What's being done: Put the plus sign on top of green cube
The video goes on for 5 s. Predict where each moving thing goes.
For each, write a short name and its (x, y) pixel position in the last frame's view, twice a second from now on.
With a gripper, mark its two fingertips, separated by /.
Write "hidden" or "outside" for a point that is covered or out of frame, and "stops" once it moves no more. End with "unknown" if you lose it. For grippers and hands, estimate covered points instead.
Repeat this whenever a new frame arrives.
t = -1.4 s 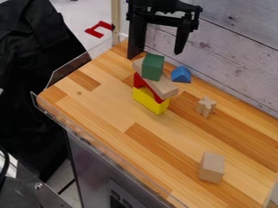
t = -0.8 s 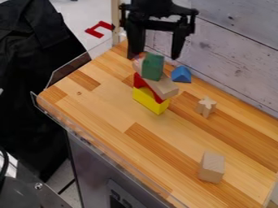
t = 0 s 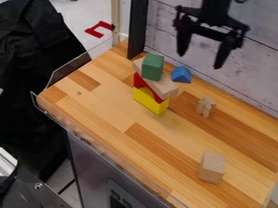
wooden plus sign block: (206, 107) (206, 107) (206, 107) (206, 107) (206, 107) (203, 106) (201, 105) (193, 108) (184, 86) (175, 58) (163, 41)
black robot gripper: (181, 56)/(217, 68) (190, 63)/(224, 77) (198, 72)/(228, 87) (197, 86)/(225, 101) (195, 92)/(224, 106) (193, 98)/(217, 109) (191, 104)/(210, 112) (184, 108)/(201, 116) (175, 87)/(193, 94) (166, 60)/(185, 67) (153, 43)/(173, 49)

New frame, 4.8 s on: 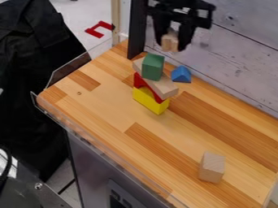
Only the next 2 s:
wooden plus sign block: (170, 41) (151, 40) (143, 41) (150, 49) (153, 54)
black robot gripper: (161, 44)/(180, 50) (141, 43)/(162, 47) (133, 45)/(154, 48) (139, 53)/(160, 57) (138, 58)/(165, 63)

